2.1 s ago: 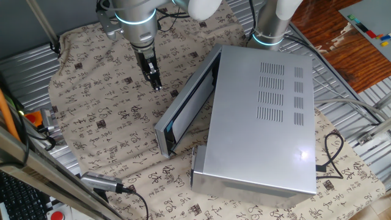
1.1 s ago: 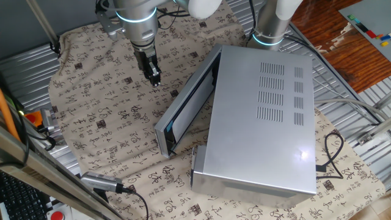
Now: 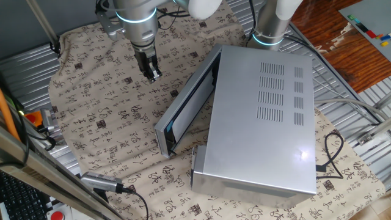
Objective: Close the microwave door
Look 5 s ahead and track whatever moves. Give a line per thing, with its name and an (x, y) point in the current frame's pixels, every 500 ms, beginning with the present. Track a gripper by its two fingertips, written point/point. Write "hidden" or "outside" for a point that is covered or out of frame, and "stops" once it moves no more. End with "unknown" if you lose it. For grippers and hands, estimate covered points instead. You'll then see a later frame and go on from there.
gripper: (151, 81)/(151, 81) (152, 80)/(152, 80) (156, 77)/(156, 77) (158, 74)/(158, 74) (157, 74)/(157, 74) (148, 90)/(148, 90) (149, 93)/(149, 93) (149, 96)/(149, 96) (154, 98)/(154, 98) (164, 103)/(164, 103) (174, 109)/(174, 109)

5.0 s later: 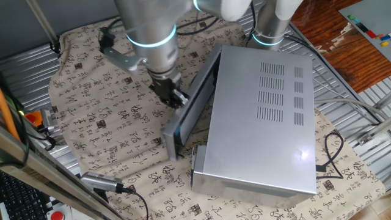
silver microwave door: (192, 105) (199, 108) (201, 108) (202, 108) (204, 108) stops
gripper: (174, 109)/(174, 109) (185, 115)/(185, 115) (185, 115)/(185, 115) (189, 120)/(189, 120) (196, 126)/(196, 126) (197, 126)/(197, 126) (185, 115)/(185, 115) (181, 112)/(181, 112) (180, 109)/(180, 109) (162, 99)/(162, 99) (162, 98)/(162, 98)

